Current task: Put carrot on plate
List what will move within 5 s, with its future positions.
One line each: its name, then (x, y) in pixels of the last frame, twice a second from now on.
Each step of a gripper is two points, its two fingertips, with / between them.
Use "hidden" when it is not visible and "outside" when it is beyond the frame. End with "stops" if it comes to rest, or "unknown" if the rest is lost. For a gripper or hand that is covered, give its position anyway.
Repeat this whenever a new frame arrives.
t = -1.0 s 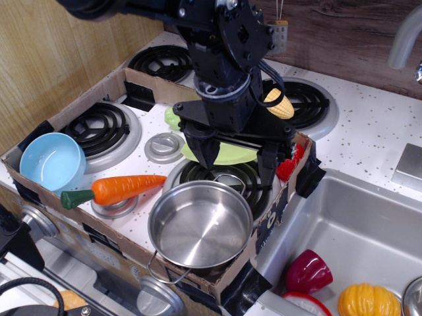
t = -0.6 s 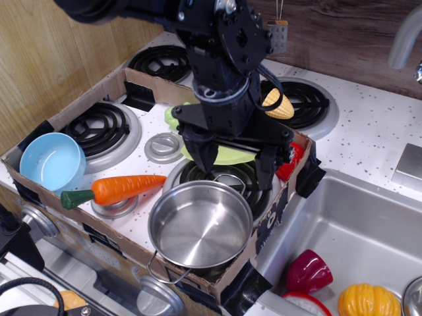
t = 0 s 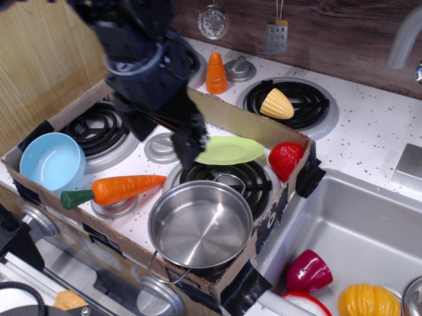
orange toy carrot with green stem: (115, 190) (115, 190) (115, 190) (115, 190) (115, 190) (115, 189) (115, 189) (118, 147) (143, 109) (186, 117) (232, 133)
black robot gripper: (141, 140)/(187, 167) (85, 151)/(121, 182) (73, 157)/(104, 191) (86, 170)/(113, 202) (98, 175)/(125, 204) (98, 184)/(123, 213) (101, 192)/(115, 213) (109, 150)/(120, 169) (134, 114)/(145, 132) (174, 122)/(184, 140) (212, 138)/(220, 157)

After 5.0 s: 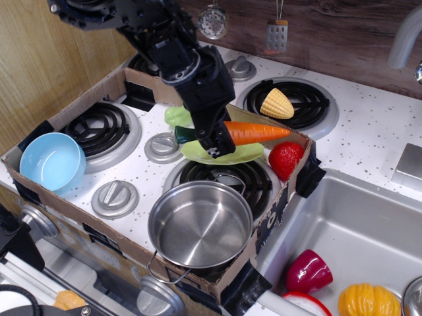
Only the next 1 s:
orange toy carrot with green stem: (232, 133) (243, 139) (253, 144)
black robot gripper: (212, 138)/(220, 157) (220, 145)/(225, 162) (228, 150)/(231, 168)

